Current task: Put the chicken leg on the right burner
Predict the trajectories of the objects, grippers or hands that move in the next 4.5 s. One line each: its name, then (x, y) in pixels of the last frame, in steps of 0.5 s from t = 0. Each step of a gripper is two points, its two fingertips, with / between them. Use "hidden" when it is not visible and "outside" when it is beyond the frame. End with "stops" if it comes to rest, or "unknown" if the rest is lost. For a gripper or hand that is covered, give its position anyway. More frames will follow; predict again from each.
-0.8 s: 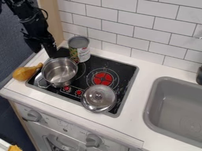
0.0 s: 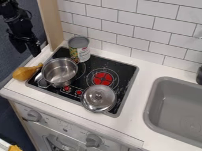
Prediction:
toy chicken leg: (26, 73) (26, 73) (26, 72) (26, 72) (19, 70) (24, 62) (54, 58) (91, 65) (97, 69) (102, 71)
black robot gripper: (21, 52)/(36, 56) (25, 63)/(38, 67) (29, 66)/(40, 70) (32, 66)/(39, 70) (25, 65)/(31, 68) (29, 56)/(35, 59) (57, 52)/(64, 54) (93, 60)/(100, 62) (100, 64)/(107, 66) (95, 64)/(109, 66)

